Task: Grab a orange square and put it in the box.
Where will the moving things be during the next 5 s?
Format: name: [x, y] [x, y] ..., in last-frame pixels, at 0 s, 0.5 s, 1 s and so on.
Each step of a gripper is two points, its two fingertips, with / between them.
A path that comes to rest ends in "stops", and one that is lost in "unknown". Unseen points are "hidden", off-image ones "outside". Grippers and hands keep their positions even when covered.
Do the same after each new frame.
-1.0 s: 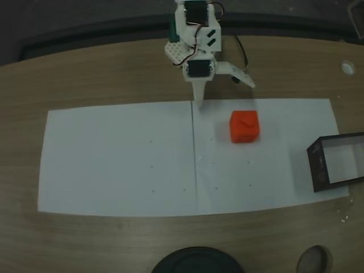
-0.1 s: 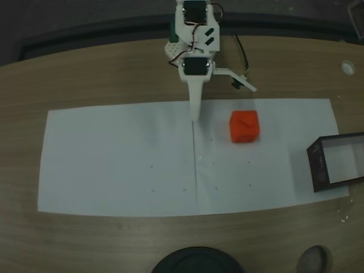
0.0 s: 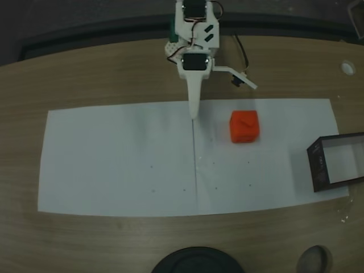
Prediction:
orange cube: [245, 126] [245, 126] [245, 126] [245, 126] [245, 126] [245, 126] [243, 125] [252, 123] [284, 126] [363, 109] [363, 127]
gripper: [194, 117]/[196, 117] [226, 83]/[221, 84] [276, 105]/[255, 89] [268, 120]/[250, 101] [257, 129]/[241, 108] [257, 129]/[243, 110] [250, 127]/[235, 106] [255, 131]/[246, 121] [311, 127]/[297, 122] outside outside

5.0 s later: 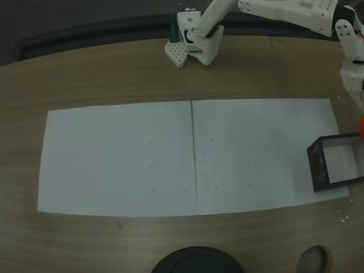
orange cube: [363, 127] [363, 136] [354, 165] [355, 163] stops
gripper: outside outside outside [340, 95]/[339, 95] outside outside outside outside [209, 107]/[209, 107] [205, 123]/[205, 123] [201, 117]/[201, 117]

